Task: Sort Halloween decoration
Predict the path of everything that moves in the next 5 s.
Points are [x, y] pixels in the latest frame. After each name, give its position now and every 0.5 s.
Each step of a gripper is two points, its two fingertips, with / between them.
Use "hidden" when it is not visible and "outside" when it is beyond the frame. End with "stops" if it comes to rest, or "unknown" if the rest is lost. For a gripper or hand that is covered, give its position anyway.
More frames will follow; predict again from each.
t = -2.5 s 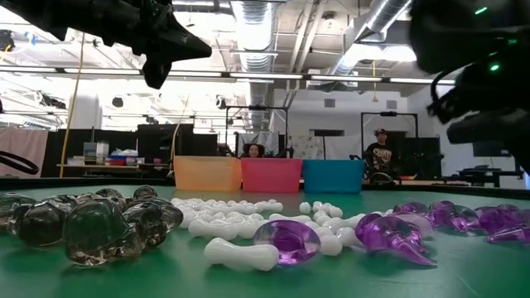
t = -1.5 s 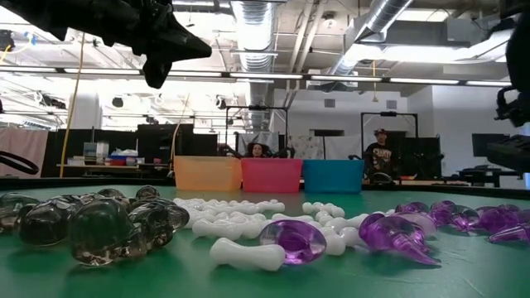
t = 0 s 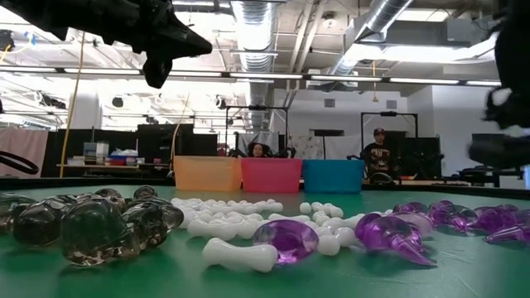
robot's left gripper: [209, 52]/[209, 52] [209, 49]/[209, 49] [209, 48]/[209, 48] [209, 51]/[209, 51] [210, 54]/[210, 54] [210, 54]/[210, 54] [210, 54]/[210, 54] [209, 55]/[209, 55] [205, 60]/[205, 60] [186, 50]/[186, 50] [178, 42]/[178, 42]
robot's right gripper: outside outside outside outside outside outside [517, 186]/[517, 186] [356, 144]/[357, 144] [325, 149]/[330, 150] [325, 104]/[330, 110] [297, 141]/[312, 144]

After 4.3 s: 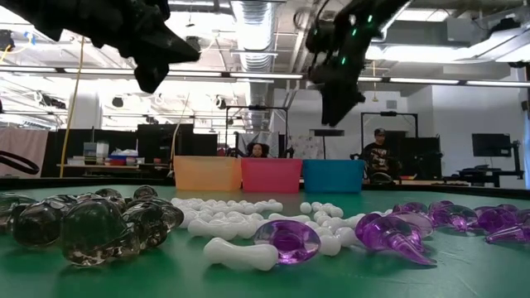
white toy bone: [318, 207] [318, 207] [318, 207] [326, 207] [328, 205] [327, 171] [326, 138] hidden hidden hidden hidden
white toy bone: [332, 210] [332, 210] [332, 210] [352, 214] [357, 214] stops
robot's left gripper: [196, 61]/[196, 61] [182, 40]/[182, 40] [175, 39]/[175, 39] [174, 43]/[174, 43] [175, 45]/[175, 45] [175, 41]/[175, 41] [172, 26]/[172, 26] [171, 34]/[171, 34] [170, 44]/[170, 44] [169, 47]/[169, 47] [169, 53]/[169, 53]
robot's right gripper: [321, 123]/[329, 126] [294, 98]/[304, 105] [319, 184]/[335, 187] [319, 208]/[337, 209] [334, 215]/[339, 215] [319, 188]/[319, 188] [319, 129]/[319, 129] [332, 158]/[337, 158] [306, 127]/[312, 132] [297, 104]/[289, 114] [302, 135]/[283, 138]

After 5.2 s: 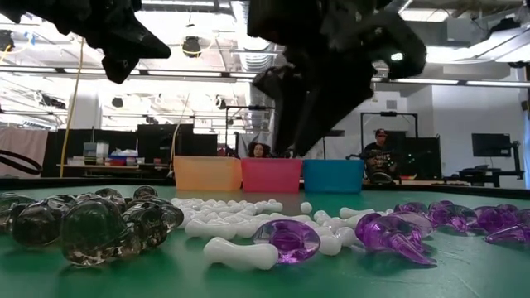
white toy bone: [305, 208] [311, 209] [308, 209] [296, 189] [292, 151] hidden hidden hidden hidden hidden hidden
robot's left gripper: [168, 55]/[168, 55] [166, 62]/[166, 62] [166, 63]/[166, 63] [166, 63]/[166, 63] [164, 66]/[164, 66] [164, 67]/[164, 67] [164, 68]/[164, 68] [164, 70]/[164, 70] [163, 71]/[163, 71] [161, 76]/[161, 76] [159, 79]/[159, 79]
robot's right gripper: [302, 153]/[281, 153] [324, 218]/[298, 212] [316, 217]/[307, 215] [299, 197]/[299, 197] [301, 127]/[301, 127] [329, 137]/[329, 137] [334, 153]/[338, 152] [291, 112]/[288, 119] [263, 99]/[253, 103] [267, 166]/[248, 162] [289, 217]/[265, 209]

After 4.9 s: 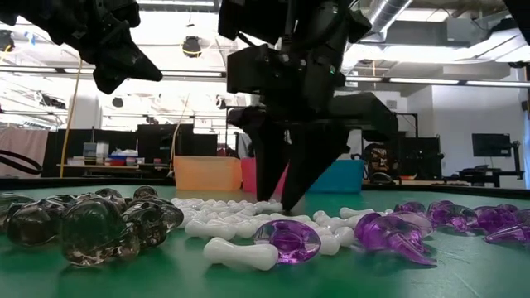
white toy bone: [267, 204] [271, 203] [275, 186] [282, 152] hidden hidden hidden hidden hidden hidden hidden
white toy bone: [268, 207] [268, 207] [268, 207] [268, 207] [268, 207] [268, 207] [268, 207] [269, 206] [270, 206] [284, 191] [317, 155]
robot's right gripper: [289, 212]/[264, 204] [283, 216]/[275, 213] [278, 203]/[277, 203] [291, 139]/[290, 139] [327, 131]/[329, 131] [311, 126]/[314, 130] [251, 113]/[250, 120] [272, 207]/[269, 206] [271, 225]/[271, 224] [275, 167]/[275, 167] [319, 122]/[319, 122]

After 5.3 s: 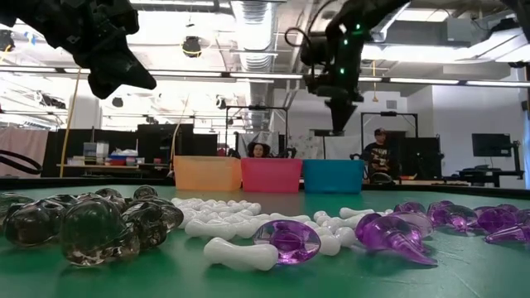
purple translucent witch hat: [443, 209] [443, 209] [443, 209] [443, 209] [443, 209] [443, 209] [443, 209] [419, 199] [328, 145] [278, 157] [243, 189]
robot's right gripper: [335, 135]/[336, 135] [332, 153]/[335, 153] [339, 118]/[341, 123] [422, 70]/[418, 80] [453, 127]/[444, 131] [463, 190]/[441, 190] [460, 215]/[439, 213] [432, 215]/[432, 215] [328, 141]/[328, 141] [284, 119]/[284, 119] [254, 124]/[257, 126]

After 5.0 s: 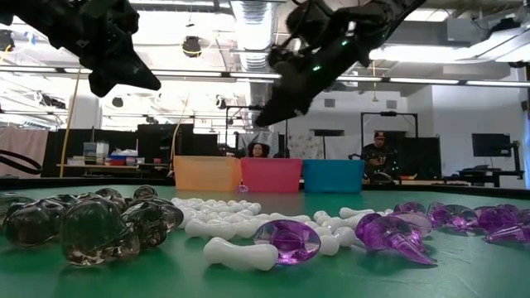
robot's left gripper: [158, 87]/[158, 87] [156, 91]/[156, 91] [151, 97]/[151, 97] [151, 97]/[151, 97] [151, 97]/[151, 97] [149, 98]/[149, 98] [149, 98]/[149, 98] [150, 98]/[150, 98] [151, 97]/[151, 97] [154, 94]/[154, 94] [154, 94]/[154, 94]
robot's right gripper: [254, 124]/[257, 126] [234, 169]/[242, 169] [239, 183]/[246, 182] [243, 186]/[248, 185] [244, 186]/[245, 186] [234, 186]/[234, 186] [254, 184]/[255, 184] [217, 157]/[219, 157] [225, 172]/[234, 174] [231, 179]/[245, 178] [232, 202]/[245, 201]

